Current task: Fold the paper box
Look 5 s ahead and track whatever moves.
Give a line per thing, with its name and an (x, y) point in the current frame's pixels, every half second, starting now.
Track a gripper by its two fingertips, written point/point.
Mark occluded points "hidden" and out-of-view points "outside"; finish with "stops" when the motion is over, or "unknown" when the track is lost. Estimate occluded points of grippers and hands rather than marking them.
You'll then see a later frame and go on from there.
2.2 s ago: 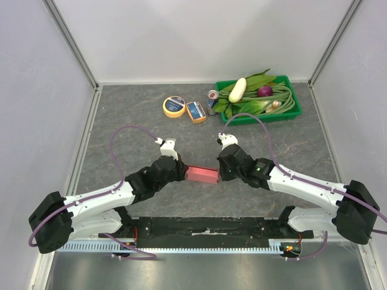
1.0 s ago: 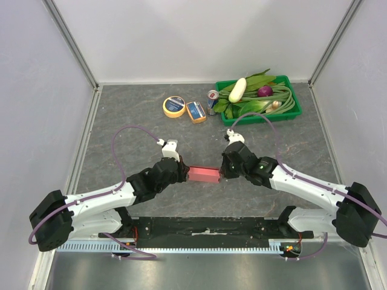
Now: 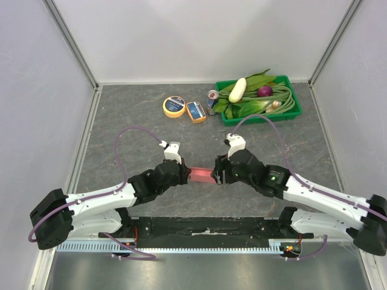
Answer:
robot's left gripper: (190, 170)/(190, 170) (192, 171)/(192, 171) (192, 171)/(192, 171) (193, 172)/(193, 172) (184, 172)/(194, 174) (182, 167)/(194, 165) (188, 172)/(195, 170) (192, 170)/(195, 169) stops
robot's right gripper: (212, 173)/(226, 169) (219, 169)/(232, 179) (215, 169)/(220, 181) (216, 172)/(218, 180) (215, 172)/(216, 178) (215, 172)/(216, 178) (215, 172)/(216, 178) (214, 172)/(217, 179) (223, 167)/(233, 171) (223, 171)/(230, 172) (223, 173)/(226, 174)

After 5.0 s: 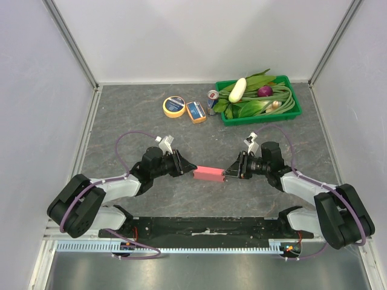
pink paper box: (209, 173) (208, 175) (208, 177) (209, 178) hidden (205, 173) (192, 166) (165, 156) (135, 154) (120, 156) (118, 157)
robot's left gripper: (194, 168)/(196, 167) (192, 168)/(194, 168) (184, 181)/(185, 181) (193, 177)/(207, 182) (213, 180)/(220, 191) (209, 175)/(214, 183) (195, 167)/(200, 172) (168, 154)/(174, 158) (140, 148)/(147, 149) (120, 144)/(125, 145) (114, 143)/(128, 141)
robot's right gripper: (223, 173)/(226, 174) (224, 173)/(224, 173) (228, 186)/(231, 187) (234, 172)/(244, 174) (262, 142)/(276, 144) (259, 150)/(273, 152) (256, 152)/(270, 154) (253, 153)/(267, 154) (247, 153)/(261, 153) (240, 154)/(252, 154) (233, 159)/(244, 157)

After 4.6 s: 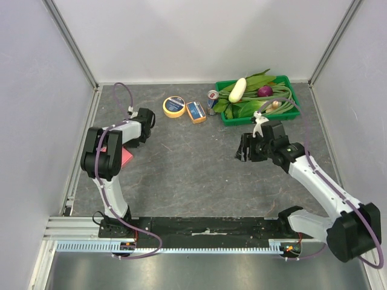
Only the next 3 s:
pink paper box: (118, 157) (118, 157) (116, 158) (110, 160) (100, 163) (94, 164) (93, 161)
robot's left gripper: (118, 145)/(123, 146) (123, 141)/(134, 139) (132, 147)/(136, 147) (115, 163)/(119, 161) (111, 164)/(115, 162) (107, 166)/(110, 163) (107, 159)/(110, 157)

